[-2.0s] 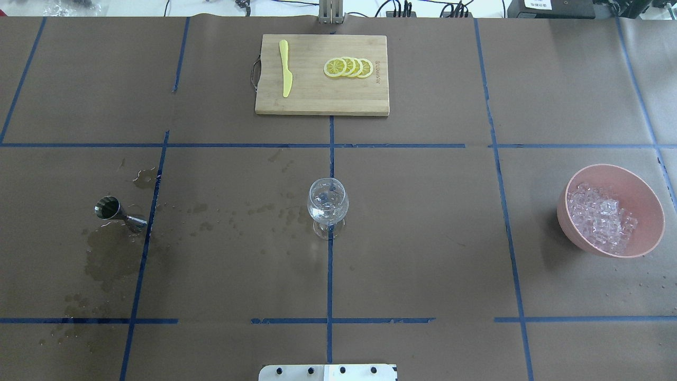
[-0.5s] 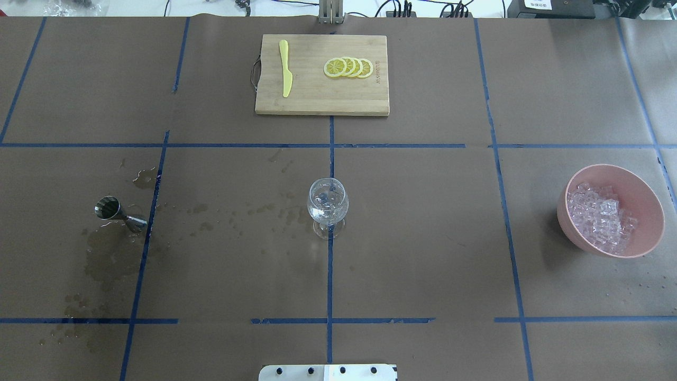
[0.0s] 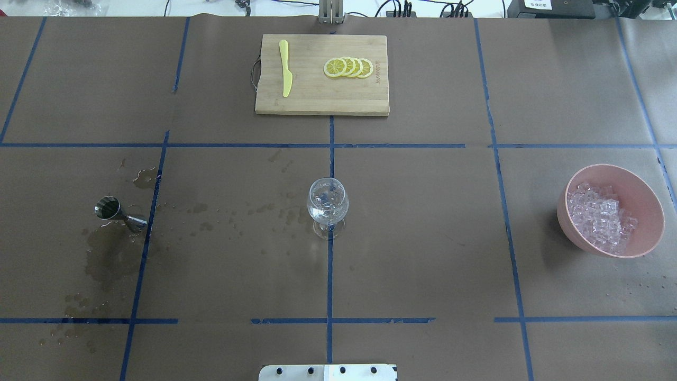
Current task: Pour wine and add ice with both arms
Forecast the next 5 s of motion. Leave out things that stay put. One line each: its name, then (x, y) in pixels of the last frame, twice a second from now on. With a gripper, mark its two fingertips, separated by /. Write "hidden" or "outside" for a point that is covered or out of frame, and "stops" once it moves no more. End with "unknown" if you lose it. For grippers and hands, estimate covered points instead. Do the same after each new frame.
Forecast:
robot's left gripper: outside outside/(0, 97) outside/(39, 114) (40, 135)/(82, 145) (61, 171)/(103, 178) (88, 194)/(129, 201) (93, 205)/(133, 211) (103, 210)/(140, 216) (113, 209)/(138, 213) stops

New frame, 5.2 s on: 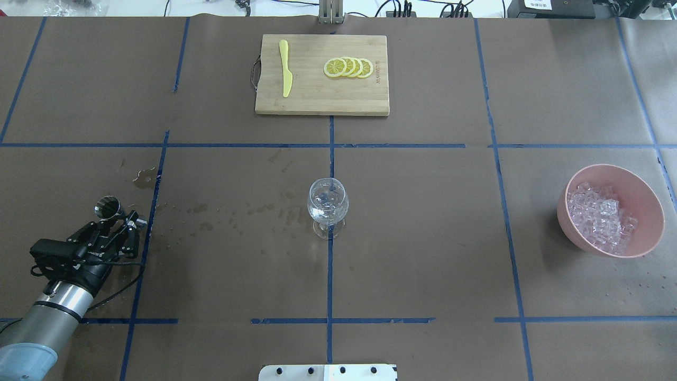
steel jigger: (121, 215) (121, 215) (121, 215) (120, 214) (118, 212) (114, 209) (106, 205) (120, 212) (148, 212) (186, 200) (237, 176)
robot's left gripper: (119, 211)/(136, 214) (121, 212)/(135, 214) (121, 212)/(135, 214) (122, 211)/(135, 213) (122, 210)/(131, 212) (119, 207)/(128, 209) (113, 201)/(121, 203) (136, 210)/(143, 216) (175, 215)/(179, 226) (210, 192)/(213, 202) (253, 178)/(256, 188)

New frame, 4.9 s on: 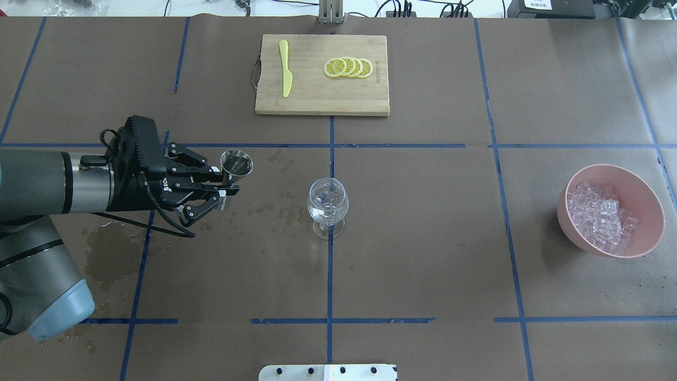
steel jigger: (232, 177) (266, 184) (289, 195) (295, 198) (297, 201) (298, 204) (297, 208) (295, 208) (293, 208) stops
robot's left gripper: (247, 178)/(250, 188) (273, 190)/(277, 200) (288, 199)/(293, 209) (291, 206)/(295, 216) (293, 208)/(298, 217) (294, 208)/(299, 218) (293, 208)/(299, 217) (292, 208)/(298, 217) (288, 207)/(293, 217) (284, 214)/(290, 224) (283, 215)/(289, 225)

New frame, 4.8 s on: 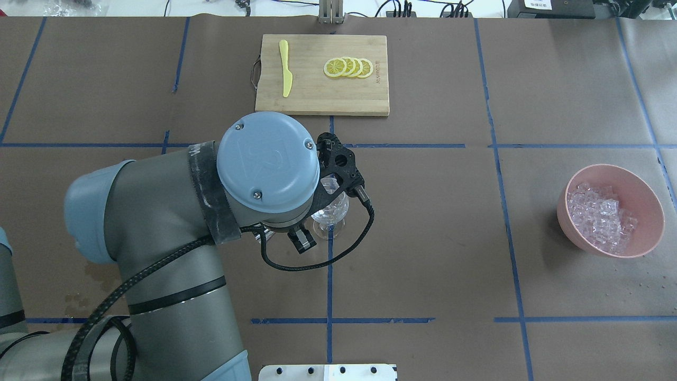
steel jigger: (290, 211) (290, 211) (290, 211) (290, 211) (289, 211) (288, 212) (289, 210) (289, 206) (281, 195) (272, 182) (264, 170)
robot's left gripper: (283, 215)/(289, 225) (282, 215)/(288, 225) (282, 215)/(288, 225) (282, 214)/(288, 225) (281, 215)/(287, 225) (279, 215)/(285, 226) (282, 214)/(288, 224) (281, 208)/(287, 218) (277, 202)/(282, 213) (267, 181)/(272, 191) (258, 171)/(264, 182)

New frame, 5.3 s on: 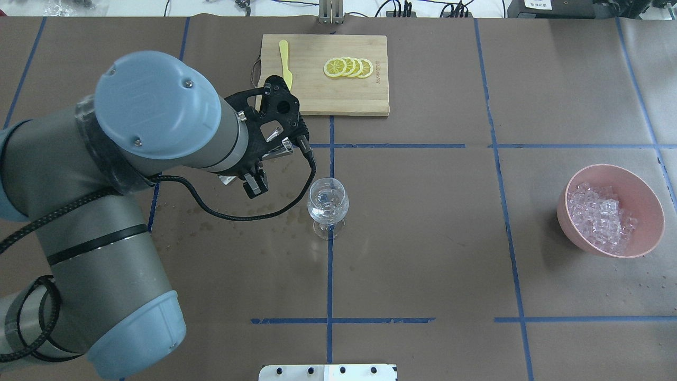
steel jigger: (258, 159) (238, 129) (217, 109) (191, 108) (161, 110) (111, 96) (49, 68) (1, 36) (0, 47) (4, 56) (17, 76)
robot's left gripper: (251, 156)/(256, 167) (230, 126)/(236, 137) (207, 112)/(213, 123) (185, 112)/(191, 124) (144, 114)/(150, 125) (102, 107)/(110, 116) (38, 53)/(51, 60) outside outside outside (17, 74)/(30, 83)

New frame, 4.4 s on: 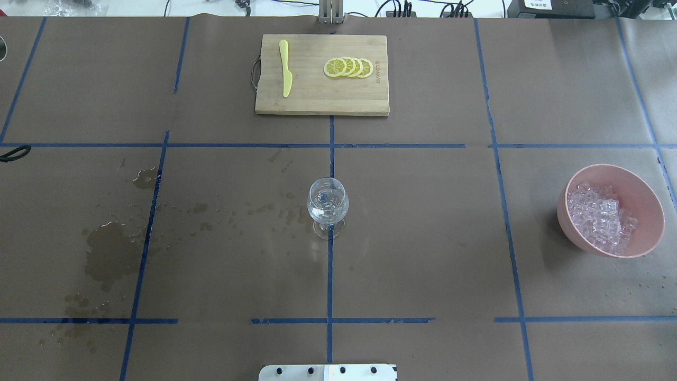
steel jigger: (0, 51) (14, 71) (27, 91) (55, 134) (78, 176) (91, 196) (98, 206) (110, 215) (119, 224) stops
robot's left gripper: outside (3, 63)/(17, 72) (41, 95)/(53, 101) (64, 130)/(73, 135) (84, 175)/(93, 178) (104, 200)/(113, 203) (109, 207)/(117, 210) (114, 212)/(122, 215) (123, 221)/(132, 224) stops

